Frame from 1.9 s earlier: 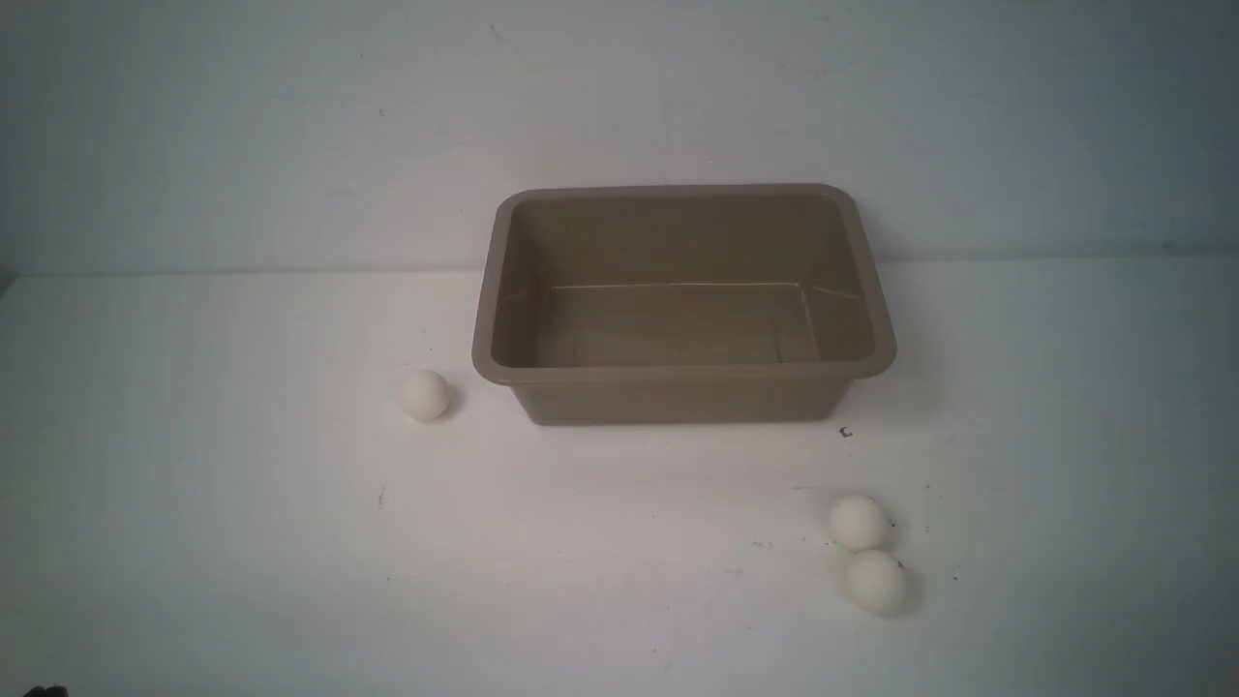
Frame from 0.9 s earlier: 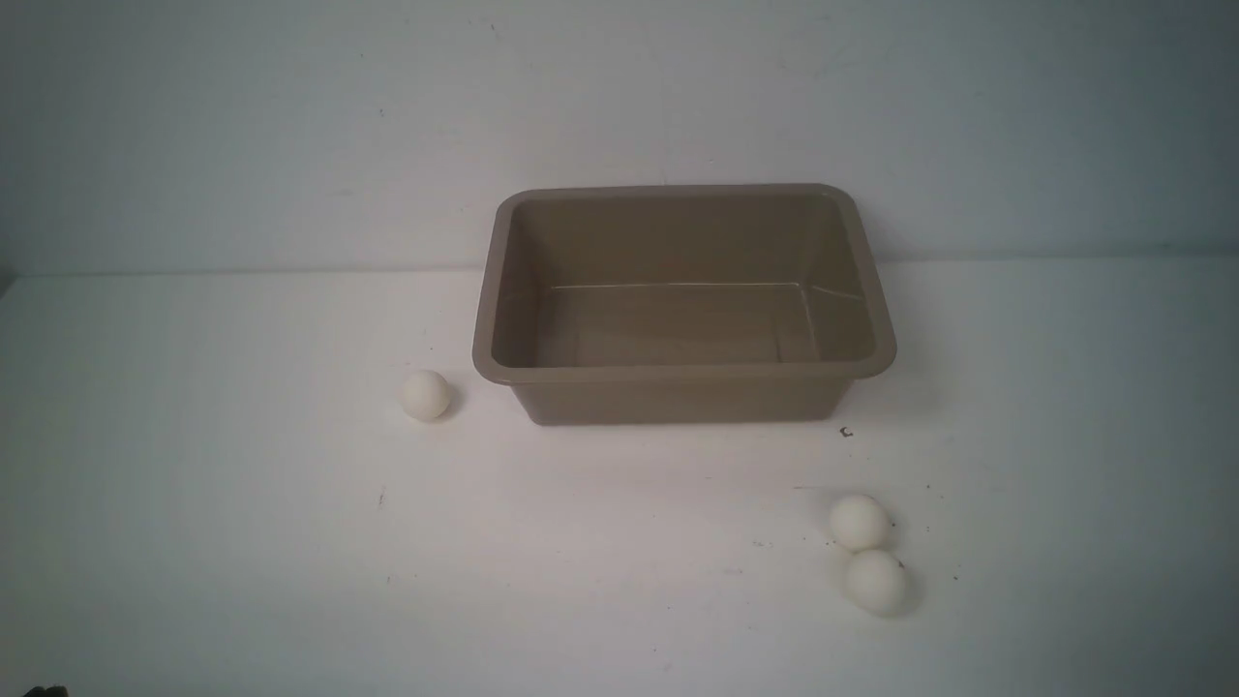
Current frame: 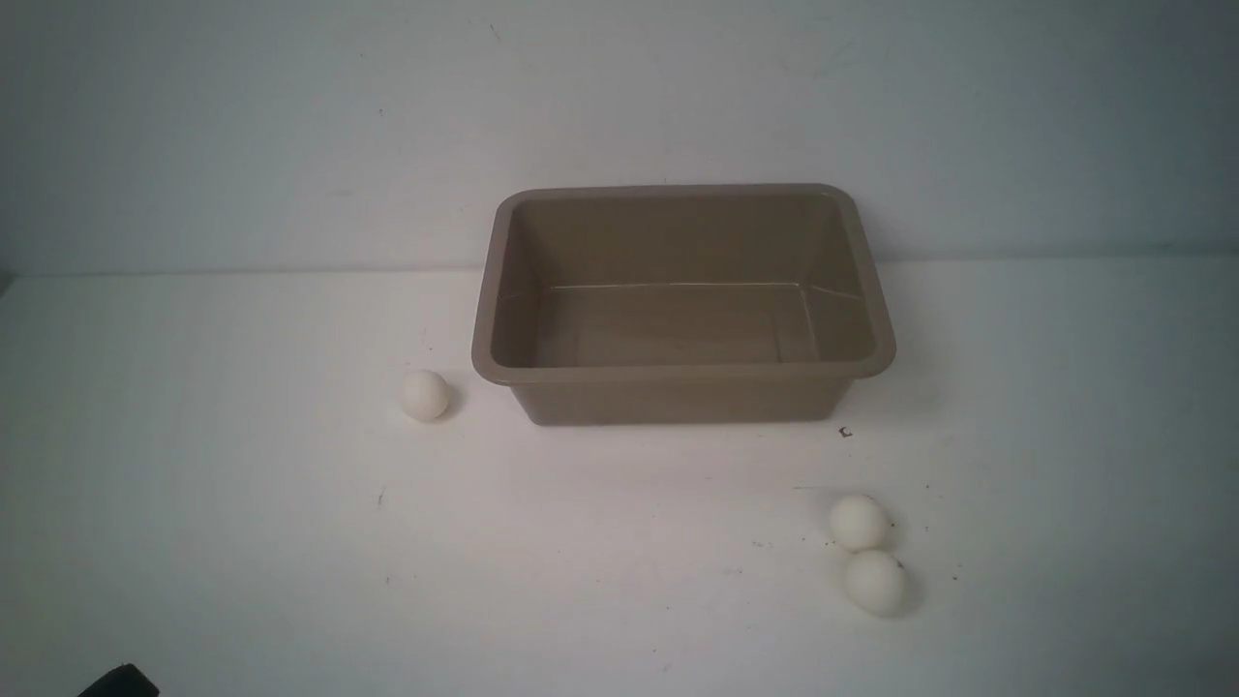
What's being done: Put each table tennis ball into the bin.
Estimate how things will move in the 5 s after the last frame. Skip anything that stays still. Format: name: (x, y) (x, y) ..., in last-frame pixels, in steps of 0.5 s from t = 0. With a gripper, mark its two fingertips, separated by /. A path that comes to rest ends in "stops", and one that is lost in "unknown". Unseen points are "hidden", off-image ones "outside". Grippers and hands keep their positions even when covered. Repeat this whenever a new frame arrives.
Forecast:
robot's left gripper: (135, 689)/(135, 689) (158, 665)/(158, 665) (132, 624)/(132, 624) (139, 500)/(139, 500) (310, 517)/(310, 517) (318, 531)/(318, 531) (140, 652)/(140, 652) (153, 636)/(153, 636) (167, 631)/(167, 631) (169, 630)/(169, 630) (172, 646)/(172, 646)
robot's right gripper: outside outside outside (1212, 559)/(1212, 558) (1204, 353)/(1203, 352) (1205, 328)/(1205, 327) (978, 274)/(979, 274) (1169, 135)/(1171, 134) outside (1035, 497)/(1038, 497) (850, 549)/(902, 527)

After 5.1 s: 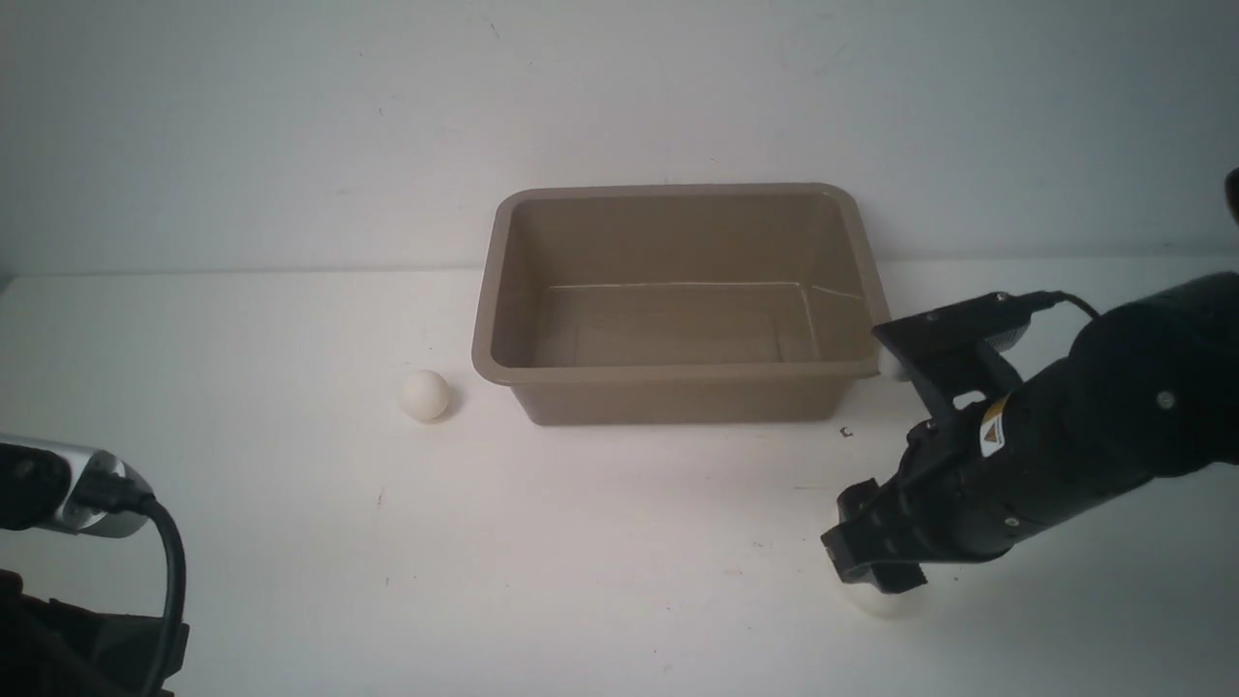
white table tennis ball: (875, 583) hidden hidden hidden hidden (743, 307) (731, 319) (706, 287) (715, 282) (737, 283) (743, 286)
robot's right gripper: (848, 560)/(912, 533) (852, 603)/(921, 572) (835, 595)/(901, 563) (865, 562)/(914, 536) (754, 218)/(804, 189) (713, 306)/(765, 269) (786, 218)/(854, 181) (871, 475)/(937, 437) (851, 535)/(912, 497) (852, 525)/(909, 489) (832, 540)/(888, 508)

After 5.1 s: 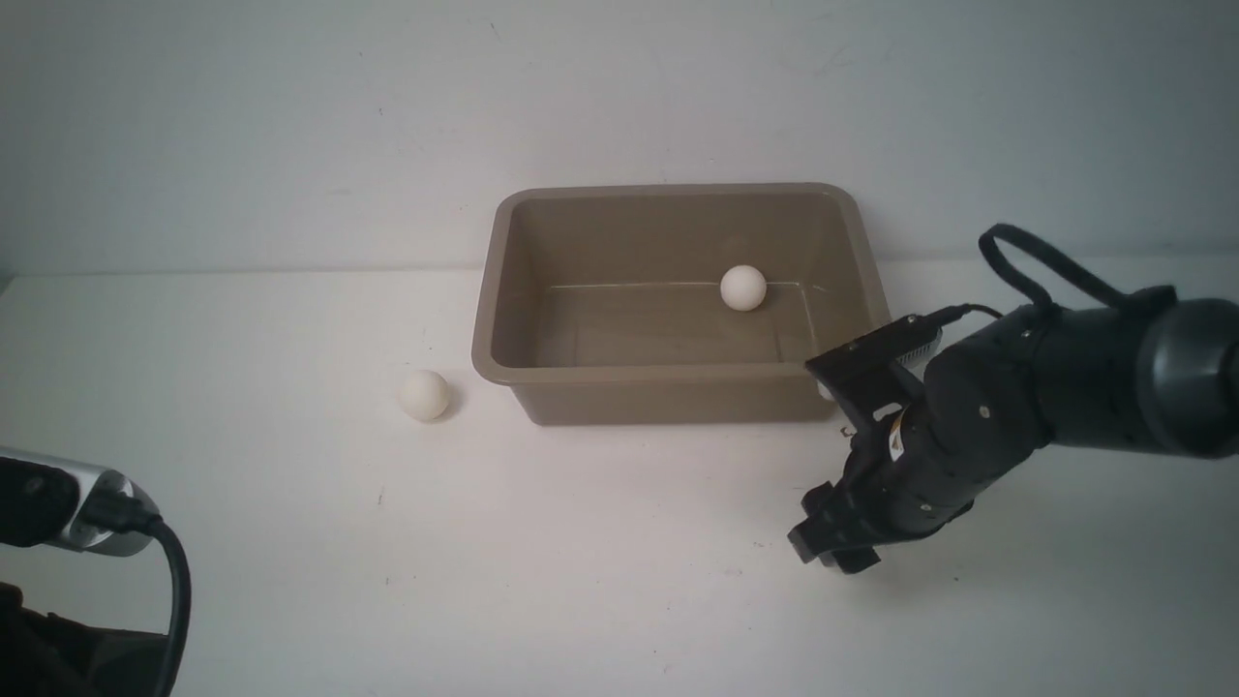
white table tennis ball: (743, 287) (730, 287) stops
white table tennis ball: hidden hidden hidden hidden (740, 347) (717, 317) (690, 310) (668, 310) (656, 314) (662, 314) (670, 312)
robot's left gripper: (165, 664)/(165, 664) (165, 664)/(165, 664) (164, 662)/(164, 662) (165, 665)/(165, 665) (162, 644)/(162, 644) (188, 476)/(207, 478) (318, 329)/(368, 332) (386, 376)/(432, 387) (403, 386)/(448, 399) (409, 391)/(453, 403) (416, 391)/(453, 397)
robot's right gripper: (828, 549)/(883, 518) (836, 479)/(882, 451) (757, 224)/(803, 195) (727, 285)/(768, 260) (736, 266)/(792, 234) (989, 289)/(991, 288) outside outside outside stops

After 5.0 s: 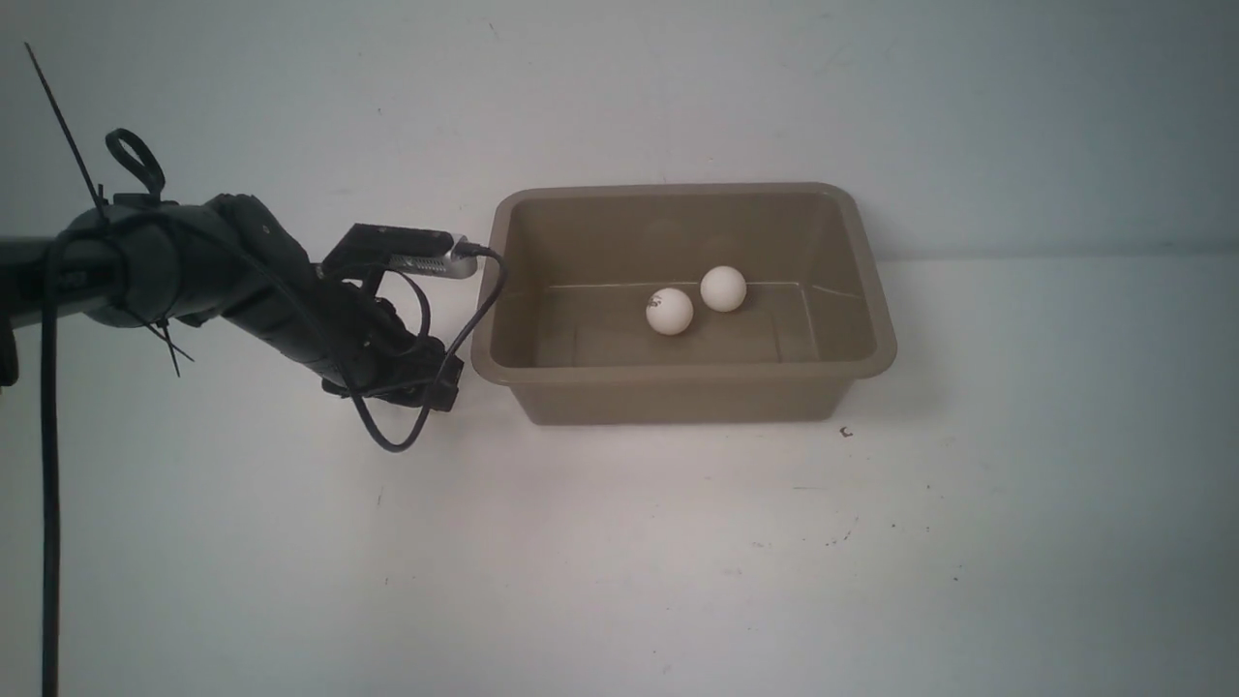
white table tennis ball: hidden hidden hidden (586, 344) (619, 293) (638, 286) stops
robot's left gripper: (416, 391)/(453, 397) (432, 195)/(477, 211) (565, 322)/(605, 339) (569, 317)/(628, 340) (488, 81)/(488, 81) (293, 418)/(293, 418) (249, 560)/(249, 560) (216, 604)/(216, 604) (206, 607)/(206, 607) (38, 643)/(38, 643) (74, 680)/(74, 680)

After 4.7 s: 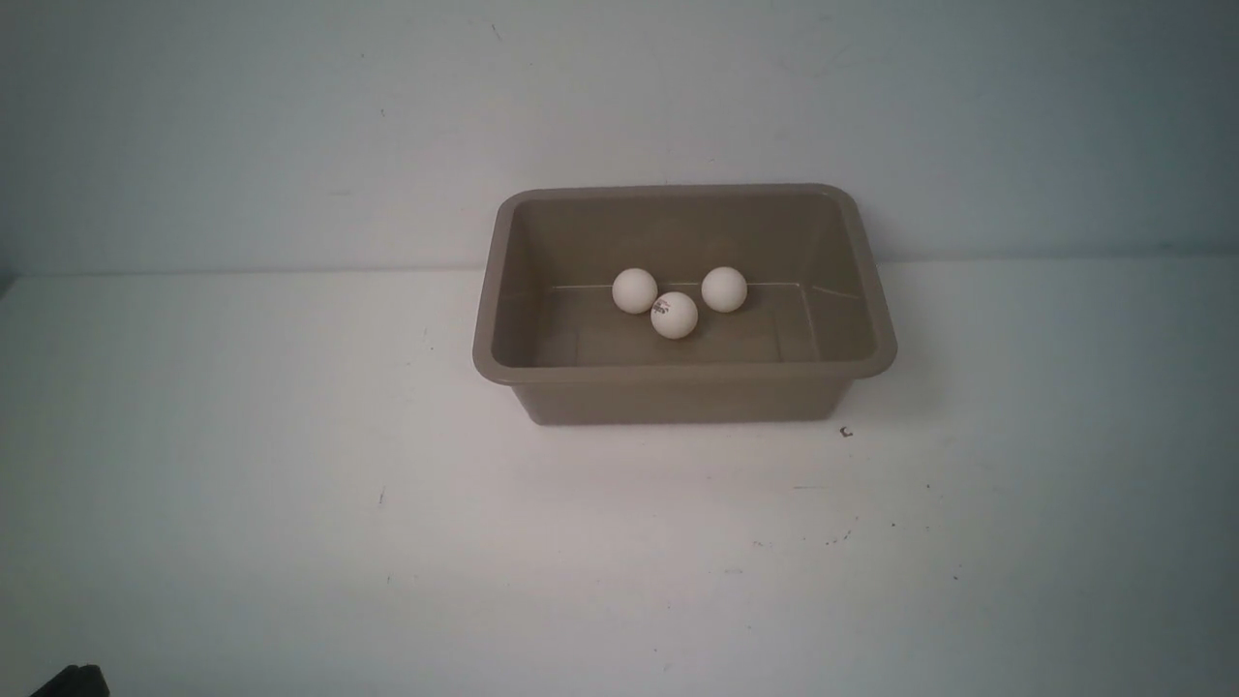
robot's left gripper: (91, 687)/(91, 687) (56, 669)/(56, 669) outside outside outside outside outside outside outside stops

